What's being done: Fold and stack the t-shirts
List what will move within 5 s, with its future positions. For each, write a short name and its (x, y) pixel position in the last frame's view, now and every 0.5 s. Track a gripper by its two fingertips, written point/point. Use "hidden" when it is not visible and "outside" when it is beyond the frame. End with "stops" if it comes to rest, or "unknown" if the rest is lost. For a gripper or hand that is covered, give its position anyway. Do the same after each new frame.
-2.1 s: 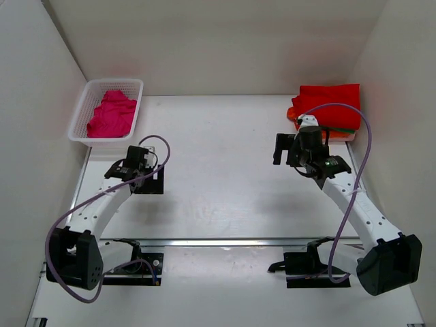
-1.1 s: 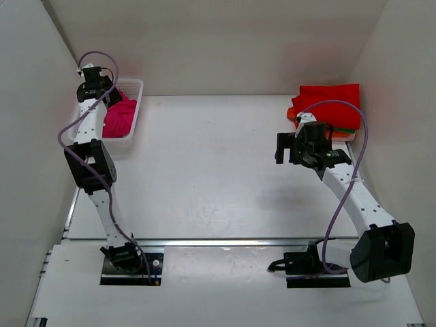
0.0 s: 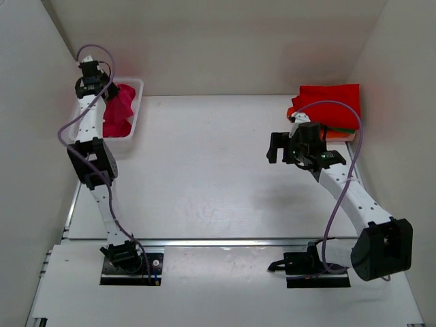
magenta t-shirt: (114, 112) (159, 134) (215, 190) (221, 196) (221, 196) (220, 194) (218, 192) (219, 192) (216, 171) (201, 96) (207, 127)
robot's left gripper: (116, 89)/(116, 89) (170, 90)/(170, 90) (164, 179)/(177, 171) (185, 181)/(200, 175) (197, 185)/(210, 180) (207, 176)/(207, 176) (175, 151)/(175, 151) (173, 162)/(173, 162) (155, 129)/(155, 129) (123, 72)/(123, 72) (119, 72)/(119, 72)
robot's right gripper: (269, 154)/(291, 153) (276, 169)/(297, 169) (266, 180)/(286, 179) (266, 186)/(287, 186) (272, 185)/(292, 187) (274, 184)/(289, 185) (265, 163)/(271, 163) (256, 165)/(263, 166) (261, 138)/(261, 138) (294, 76)/(294, 76) (303, 82)/(303, 82)

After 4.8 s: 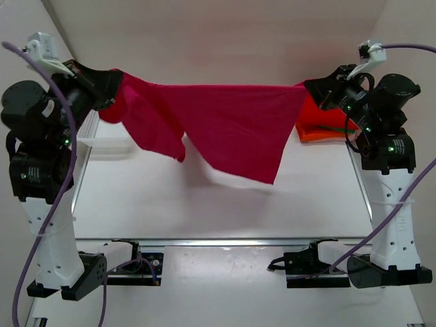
magenta t-shirt: (207, 121) (207, 138) (197, 95) (202, 137) (213, 171) (207, 172) (208, 168) (215, 149) (217, 140) stops
robot's left gripper: (117, 72)/(117, 72) (139, 72)/(139, 72) (123, 65)/(123, 65) (100, 87)/(100, 87) (150, 83)/(150, 83) (160, 96)/(177, 94) (172, 176)/(187, 172) (182, 161)/(194, 157) (176, 153)/(189, 148) (177, 199)/(192, 194) (198, 195)/(213, 189)
robot's right gripper: (308, 81)/(308, 81) (275, 88)/(275, 88) (283, 74)/(283, 74) (327, 93)/(327, 93) (285, 99)/(285, 99) (261, 104)/(277, 104) (255, 167)/(266, 166) (255, 169)/(265, 170) (260, 147)/(272, 148) (278, 169)/(289, 172) (281, 168)/(292, 172)

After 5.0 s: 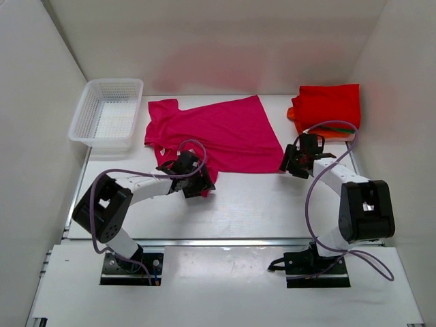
magenta t-shirt: (216, 140) (216, 140) (214, 139) (210, 136) (208, 125) (216, 152) (215, 91) (223, 154) (223, 182) (224, 168) (205, 101)
robot's left gripper: (200, 193)/(215, 187) (205, 189)/(205, 189) (182, 186)/(182, 186) (159, 133)/(159, 133) (115, 68)/(115, 68) (145, 74)/(145, 74) (130, 63)/(130, 63) (163, 199)/(163, 199) (166, 207)/(166, 207) (159, 146)/(159, 146) (113, 68)/(113, 68)
robot's right gripper: (281, 169)/(292, 172) (276, 163)/(294, 170) (269, 164)/(275, 166) (277, 141)/(277, 141) (313, 99)/(313, 99) (278, 92)/(278, 92) (301, 85)/(301, 85) (280, 190)/(280, 190) (281, 211)/(281, 211) (275, 184)/(275, 184) (290, 88)/(290, 88)

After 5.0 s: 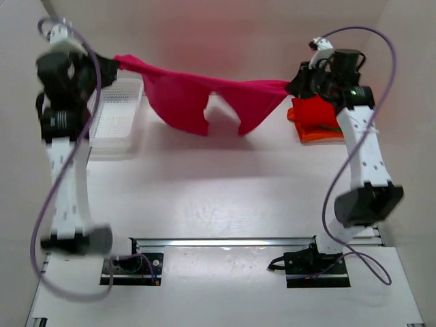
magenta t-shirt: (205, 97) (211, 141) (242, 173) (209, 98) (212, 109) (219, 157) (219, 157) (206, 105) (210, 139) (213, 155) (214, 151)
robot's left gripper: (114, 62)/(114, 62) (142, 153)/(142, 153) (140, 114)/(140, 114) (123, 47)/(123, 47) (134, 110)/(134, 110) (162, 189)/(162, 189) (157, 161)/(157, 161) (115, 86)/(115, 86) (157, 176)/(157, 176) (162, 188)/(162, 188) (158, 160)/(158, 160)
robot's right gripper: (288, 88)/(288, 88) (280, 152)/(280, 152) (287, 112)/(287, 112) (275, 75)/(275, 75) (288, 95)/(288, 95) (272, 194)/(272, 194) (270, 154)/(270, 154) (284, 69)/(284, 69) (273, 175)/(273, 175) (276, 191)/(276, 191) (279, 178)/(279, 178)

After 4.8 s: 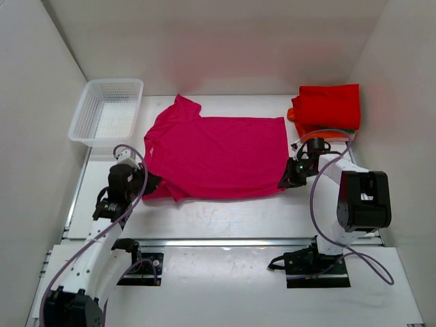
magenta t-shirt: (214, 153) (214, 149) (215, 145) (216, 144) (216, 144) (216, 149) (217, 159) (218, 168) (220, 171) stops
robot's left gripper: (159, 177)/(159, 177) (158, 148)/(158, 148) (161, 134)/(161, 134) (158, 115)/(165, 111) (172, 164)/(179, 160) (172, 157)/(179, 153) (166, 181)/(173, 177) (163, 200)/(170, 196) (160, 149)/(169, 145) (170, 108)/(181, 105) (183, 112)/(195, 110)
robot's right gripper: (278, 186)/(278, 186) (278, 168)/(278, 168) (278, 164)/(278, 164) (277, 143)/(290, 144) (264, 160)/(274, 161) (246, 196)/(255, 196) (265, 194)/(275, 195) (268, 206)/(278, 208) (269, 178)/(280, 180) (273, 148)/(284, 151) (283, 146)/(295, 151)

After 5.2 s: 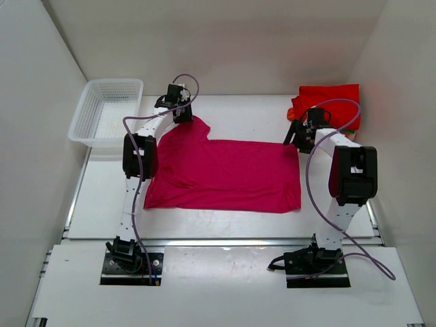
magenta t-shirt: (220, 171) (220, 172) (220, 173) (220, 179) (221, 184) (221, 184) (221, 185) (222, 180) (220, 168) (213, 168) (213, 168)
robot's left gripper: (185, 119)/(192, 118) (187, 124)/(187, 124) (175, 113)/(175, 113) (166, 155)/(166, 155) (162, 172)/(162, 172) (163, 172)/(163, 172) (158, 177)/(165, 174) (182, 171)/(187, 168) (203, 122)/(207, 121) (205, 120)/(210, 119) (200, 109)/(209, 104)
robot's right gripper: (285, 144)/(298, 149) (290, 141)/(290, 141) (292, 144)/(292, 144) (293, 158)/(293, 158) (293, 173)/(293, 173) (291, 179)/(291, 179) (284, 166)/(294, 167) (271, 175)/(280, 176) (239, 205)/(247, 206) (219, 218)/(227, 218) (219, 189)/(231, 185)

